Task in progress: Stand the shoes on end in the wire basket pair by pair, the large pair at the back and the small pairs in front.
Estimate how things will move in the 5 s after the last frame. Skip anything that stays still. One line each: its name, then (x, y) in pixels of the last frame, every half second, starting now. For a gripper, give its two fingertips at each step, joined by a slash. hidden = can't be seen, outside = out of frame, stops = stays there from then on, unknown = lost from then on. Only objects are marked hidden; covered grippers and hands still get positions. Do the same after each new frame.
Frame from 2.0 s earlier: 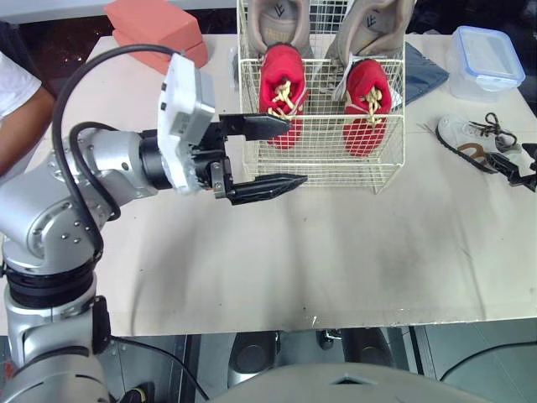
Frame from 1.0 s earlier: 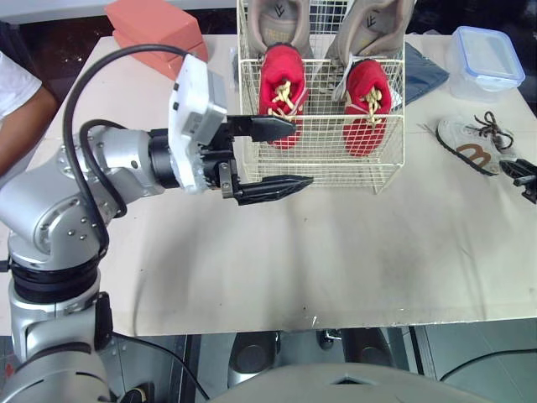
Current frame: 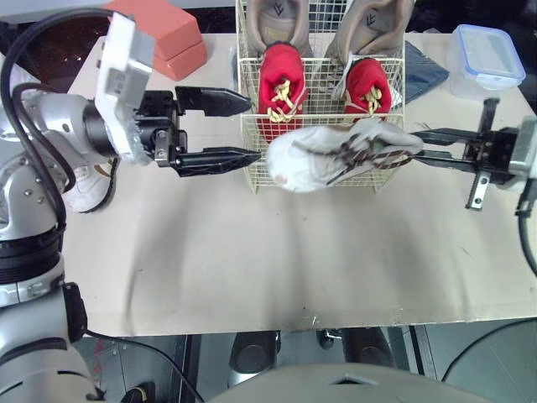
small white and brown sneaker: (341, 154) (312, 145) (313, 134) (326, 100) (326, 94) (327, 95) (330, 92) (351, 100) (383, 119) (379, 136) (381, 137)
left gripper: (252, 103)/(262, 155) (272, 149)/(281, 193) (279, 155)/(287, 170) (294, 136)/(303, 146) (297, 131)/(305, 141) (299, 131)/(307, 142) (302, 127)/(310, 137) (294, 127)/(306, 148) (279, 132)/(297, 170) stops
right gripper: (406, 135)/(405, 154) (358, 117)/(355, 124) (365, 109)/(356, 126) (398, 95)/(372, 141) (370, 93)/(356, 102) (361, 92)/(342, 102) (358, 88)/(341, 96) (373, 95)/(362, 102) (403, 113)/(392, 124) (399, 133)/(388, 140) (441, 131)/(393, 141)

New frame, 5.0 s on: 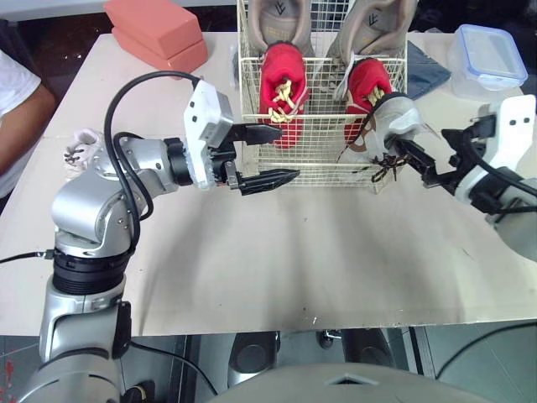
small white and brown sneaker: (90, 170) (90, 170) (90, 170) (90, 170) (88, 170) (117, 131) (154, 83) (211, 77) (283, 99) (315, 114) (312, 137)
left gripper: (283, 133)/(300, 172) (253, 122)/(274, 157) (89, 131)/(126, 140) (47, 155)/(81, 149) (79, 166)/(94, 165) (114, 134)/(127, 132) (150, 91)/(163, 86) (201, 86)/(216, 87) (262, 107)/(280, 120) (276, 112)/(293, 145) (273, 111)/(288, 155)
right gripper: (441, 131)/(393, 141) (434, 125)/(398, 166) (392, 154)/(372, 211) (373, 162)/(357, 223) (370, 163)/(351, 223) (365, 148)/(342, 204) (359, 128)/(331, 180) (348, 119)/(323, 157) (334, 117)/(316, 136) (333, 121)/(319, 132) (335, 139)/(321, 154)

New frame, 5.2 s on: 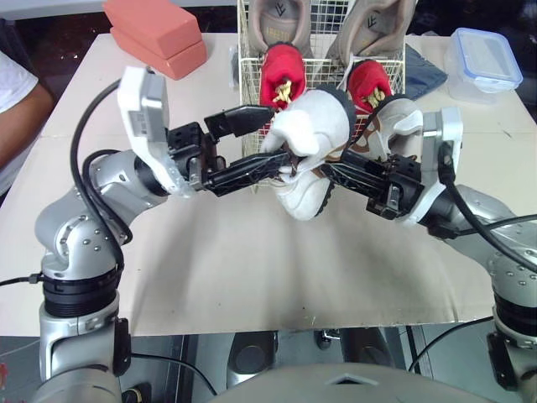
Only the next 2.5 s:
small white and brown sneaker: (309, 149) (310, 152) (293, 138) (267, 108) (257, 108) (261, 132)
left gripper: (275, 112)/(290, 155) (279, 123)/(290, 147) (263, 117)/(273, 129) (237, 97)/(247, 105) (228, 106)/(238, 111) (234, 134)/(243, 139)
right gripper: (334, 149)/(320, 167) (334, 151)/(319, 170) (348, 142)/(327, 178) (372, 141)/(342, 189) (384, 144)/(350, 195) (383, 145)/(349, 196)

